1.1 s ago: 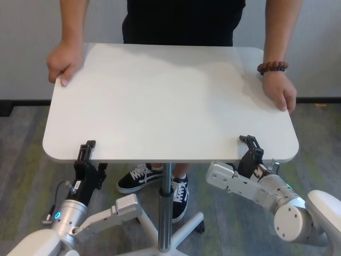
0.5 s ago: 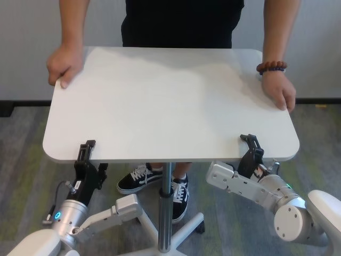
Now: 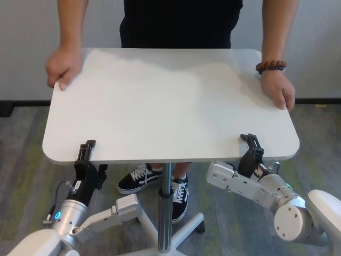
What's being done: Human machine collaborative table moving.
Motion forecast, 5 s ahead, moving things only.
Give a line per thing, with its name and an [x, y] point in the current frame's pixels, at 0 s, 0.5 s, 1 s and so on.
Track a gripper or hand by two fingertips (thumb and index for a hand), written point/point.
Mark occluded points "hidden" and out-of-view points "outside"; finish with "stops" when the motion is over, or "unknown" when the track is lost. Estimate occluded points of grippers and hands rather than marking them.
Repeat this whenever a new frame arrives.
white rolling table: [170, 111] [170, 111] [170, 114] [170, 116] [169, 117] [167, 118] [166, 119] [167, 119] [166, 119] [166, 120] [166, 122]
left gripper: [92, 142]/[102, 158] [92, 141]/[102, 158] [86, 146]/[99, 166] [77, 147]/[91, 169] [65, 146]/[81, 169] [53, 145]/[70, 169] [39, 129]/[63, 153] [48, 127]/[72, 152] [48, 122]/[80, 147] [39, 114]/[79, 140] [36, 112]/[76, 138]
right gripper: [241, 136]/[228, 158] [241, 135]/[228, 158] [242, 140]/[229, 168] [241, 145]/[227, 175] [238, 149]/[224, 180] [235, 153]/[221, 185] [240, 138]/[223, 170] [241, 121]/[221, 153] [240, 103]/[212, 137] [236, 90]/[202, 125] [233, 87]/[200, 123]
hand on the left: [62, 88]/[52, 86] [62, 89]/[51, 87] [62, 90]/[52, 88] [63, 91]/[53, 88] [64, 91]/[55, 89] [66, 92]/[57, 89] [66, 93]/[57, 91] [66, 93]/[57, 92] [64, 94]/[55, 93] [64, 95]/[57, 94] [65, 98]/[57, 96]
hand on the right: [282, 108]/[290, 110] [282, 108]/[289, 110] [285, 112]/[292, 114] [283, 115]/[291, 118] [280, 118]/[288, 121] [277, 121]/[285, 124] [273, 122]/[281, 126] [273, 123]/[281, 127] [267, 113]/[275, 117] [268, 111]/[276, 112] [270, 113]/[280, 113]

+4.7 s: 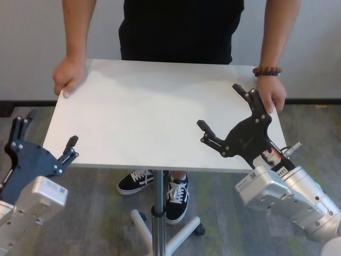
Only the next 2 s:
white rolling table: [167, 121] [166, 123] [166, 127] [165, 133] [165, 138]
hand on the left: [66, 96]/[58, 94] [65, 99]/[57, 97] [62, 102]/[54, 100] [56, 107]/[47, 105] [51, 110]/[42, 108]
hand on the right: [270, 112]/[279, 112] [270, 114]/[280, 114] [271, 118]/[282, 117] [274, 124]/[285, 123] [277, 129]/[287, 129]

